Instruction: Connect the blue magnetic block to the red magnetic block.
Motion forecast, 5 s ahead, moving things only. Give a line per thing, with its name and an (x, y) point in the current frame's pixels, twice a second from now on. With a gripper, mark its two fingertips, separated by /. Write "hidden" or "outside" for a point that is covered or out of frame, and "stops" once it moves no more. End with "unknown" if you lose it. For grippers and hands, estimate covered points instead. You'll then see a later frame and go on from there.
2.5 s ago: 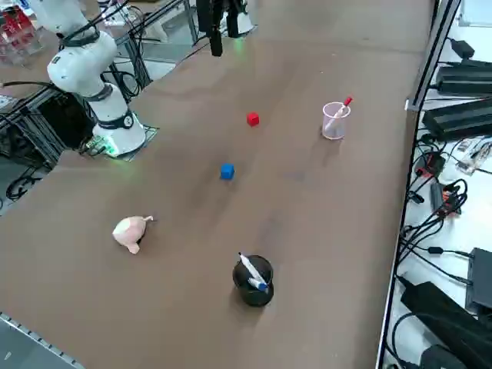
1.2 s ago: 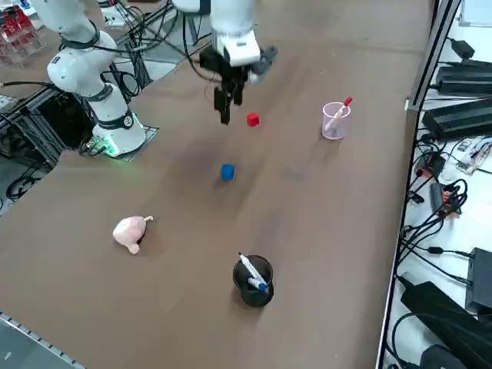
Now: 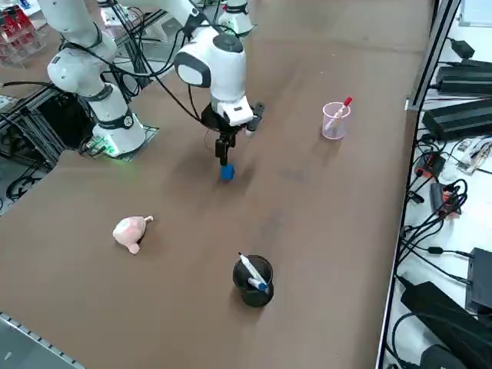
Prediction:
blue magnetic block: (228, 171) (228, 171) (228, 171) (232, 172) (237, 173) (242, 175) stops
gripper: (224, 164)/(232, 146) (224, 172)/(232, 154) (225, 177)/(232, 160) (228, 175)/(232, 167) (236, 175)/(240, 166) (240, 180)/(244, 170) (238, 179)/(246, 162) (243, 142)/(248, 125) (254, 113)/(251, 100) (260, 110)/(253, 99) (260, 114)/(251, 104)

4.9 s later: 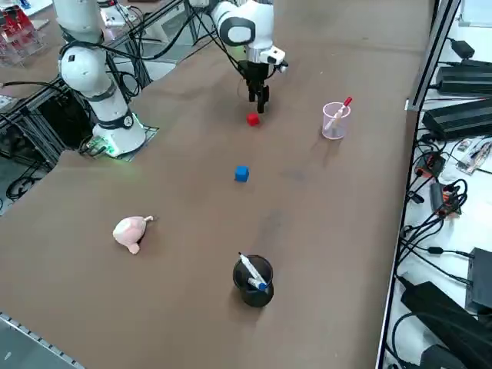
red magnetic block: (253, 119) (253, 119) (253, 119) (253, 119) (253, 119) (252, 119) (251, 107) (249, 116) (248, 132) (247, 145) (247, 149)
gripper: (261, 112)/(252, 102) (259, 117)/(250, 106) (260, 119)/(250, 109) (257, 122)/(248, 112) (256, 123)/(247, 114) (252, 123)/(249, 118) (247, 111)/(250, 106) (246, 113)/(256, 111) (246, 132)/(258, 133) (241, 145)/(253, 148) (242, 148)/(254, 151)

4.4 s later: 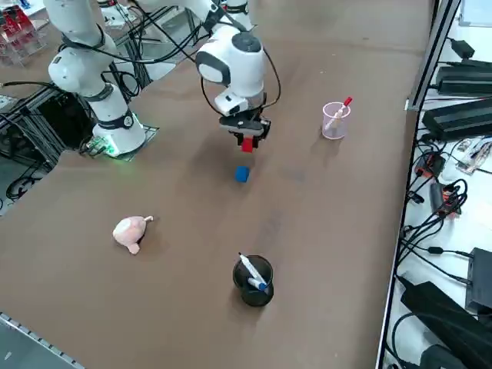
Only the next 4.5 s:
red magnetic block: (247, 145) (248, 148) (247, 153) (247, 159) (247, 162) stops
gripper: (242, 144)/(254, 147) (243, 146)/(254, 149) (239, 155)/(251, 157) (240, 161)/(252, 164) (242, 161)/(254, 164) (242, 163)/(253, 166) (239, 160)/(259, 164) (246, 142)/(272, 144) (244, 112)/(274, 104) (237, 84)/(263, 71)

